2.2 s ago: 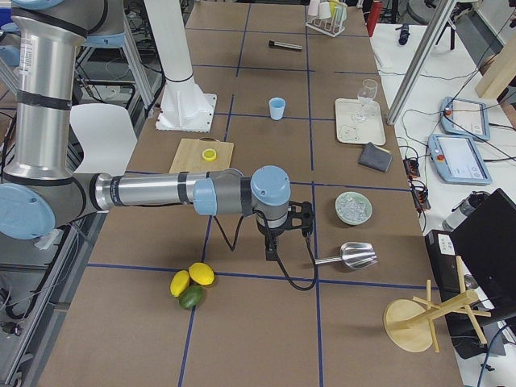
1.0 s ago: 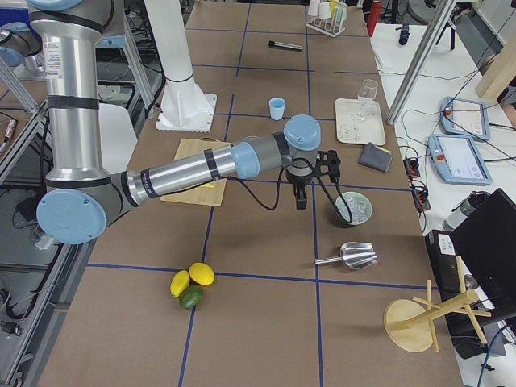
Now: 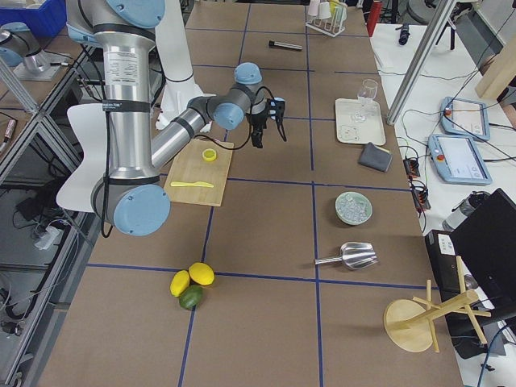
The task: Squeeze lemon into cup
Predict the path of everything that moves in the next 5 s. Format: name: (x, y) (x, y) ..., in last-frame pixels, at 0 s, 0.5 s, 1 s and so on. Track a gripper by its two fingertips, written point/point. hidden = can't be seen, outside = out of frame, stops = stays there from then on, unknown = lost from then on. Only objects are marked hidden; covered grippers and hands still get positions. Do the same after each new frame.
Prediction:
robot's left gripper: outside outside/(305, 0) (309, 4)/(304, 12) stops
robot's right gripper: (264, 130)/(260, 148) (239, 129)/(235, 145) (227, 133)/(223, 148) (221, 141)/(217, 156) (218, 142)/(215, 157) (217, 144)/(214, 158) (216, 145)/(213, 159) (216, 147)/(214, 157) (216, 147)/(214, 157) (216, 147)/(214, 159) (212, 146)/(209, 159)

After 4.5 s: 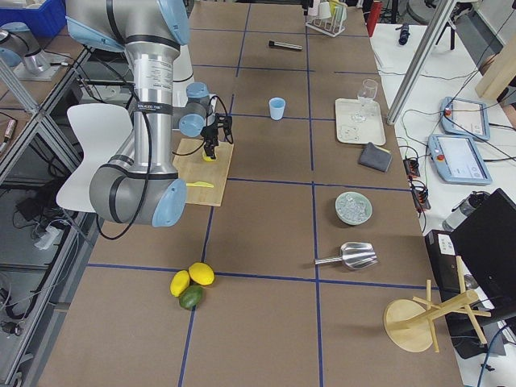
lemon slice: (210, 154) (210, 154) (210, 154) (210, 154) (210, 154) (211, 155) (214, 152) (219, 150) (224, 145) (229, 139) (235, 126)
robot's right gripper: (216, 147)/(213, 159) (212, 146)/(209, 160) (210, 147)/(207, 160) (210, 148)/(207, 161) (210, 150)/(208, 163) (210, 152)/(208, 162) (213, 149)/(210, 158) (217, 149)/(216, 154) (223, 148)/(221, 152) (227, 140)/(225, 144) (232, 126)/(231, 131)

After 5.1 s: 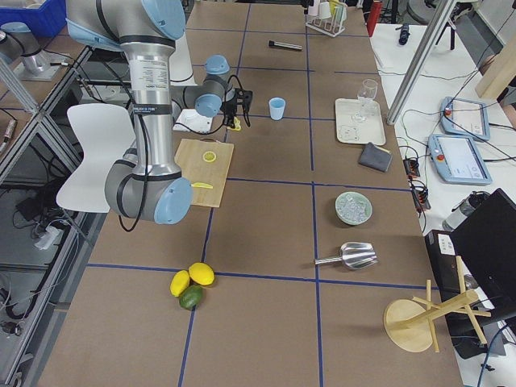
lemon slice: (236, 124) (252, 104) (270, 97) (280, 94) (283, 94) (272, 104) (250, 121) (237, 131) hidden hidden hidden
robot's left gripper: (310, 6)/(305, 13) (310, 6)/(305, 13) (310, 6)/(305, 13) (310, 6)/(305, 13) (310, 6)/(305, 13) (310, 6)/(305, 13) (310, 6)/(305, 13) (310, 6)/(305, 13) (310, 6)/(305, 13) (307, 12)/(303, 19) (300, 26)/(295, 33)
robot's right gripper: (234, 123)/(233, 128) (250, 104)/(248, 108) (270, 95)/(268, 99) (281, 95)/(279, 99) (283, 94)/(281, 99) (282, 93)/(280, 99) (280, 92)/(278, 100) (280, 90)/(276, 102) (282, 90)/(277, 103) (290, 97)/(286, 111) (296, 113)/(297, 129)

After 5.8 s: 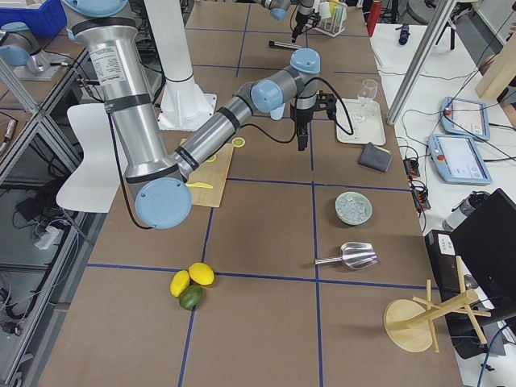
steel muddler with black tip: (285, 46) (285, 46) (285, 46) (291, 41) (300, 31) (310, 22) (311, 25) (312, 29) (305, 39) (299, 48) (290, 61)
robot's left gripper: (297, 34)/(292, 42) (296, 39)/(290, 46) (294, 42)/(290, 48) (292, 45)/(291, 47) (301, 35)/(299, 37) (316, 17)/(315, 20) (317, 22)/(315, 25) (320, 19)/(318, 21) (319, 19)/(317, 21) (304, 37)/(302, 38) (287, 53)/(285, 55)
robot's right gripper: (298, 131)/(301, 150) (298, 132)/(300, 151) (299, 132)/(301, 152) (299, 132)/(301, 151) (299, 133)/(301, 152) (297, 134)/(298, 154) (296, 140)/(296, 159) (291, 151)/(291, 171) (283, 176)/(285, 198) (278, 202)/(281, 227) (275, 213)/(278, 240)

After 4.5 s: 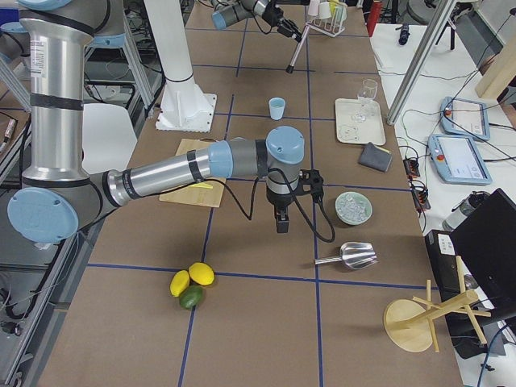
steel muddler with black tip: (298, 49) (290, 62) (284, 75) (281, 85) (281, 88) (281, 86) (283, 72) (284, 63) (280, 54) (274, 49) (267, 49)
robot's left gripper: (303, 38)/(301, 40) (286, 55)/(284, 57) (283, 66)/(282, 69) (284, 75)/(282, 78) (283, 80)/(282, 83) (283, 78)/(281, 81) (286, 59)/(284, 62) (289, 55)/(287, 56) (290, 51)/(287, 52) (283, 40)/(281, 41) (274, 47)/(274, 49)
robot's right gripper: (277, 203)/(280, 229) (275, 214)/(278, 240) (277, 213)/(279, 240) (277, 213)/(280, 239) (278, 212)/(281, 239) (278, 211)/(281, 238) (278, 210)/(281, 237) (278, 209)/(282, 236) stops

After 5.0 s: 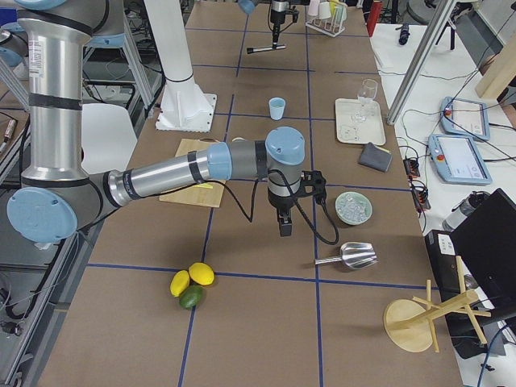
steel muddler with black tip: (266, 49) (273, 52) (279, 55) stops
robot's left gripper: (274, 46)/(274, 48) (279, 51)/(278, 54) (286, 53)/(285, 56) (287, 51)/(287, 55) (288, 50)/(288, 54) (288, 49)/(288, 55) (291, 42)/(291, 54) (309, 14)/(307, 24) outside outside outside

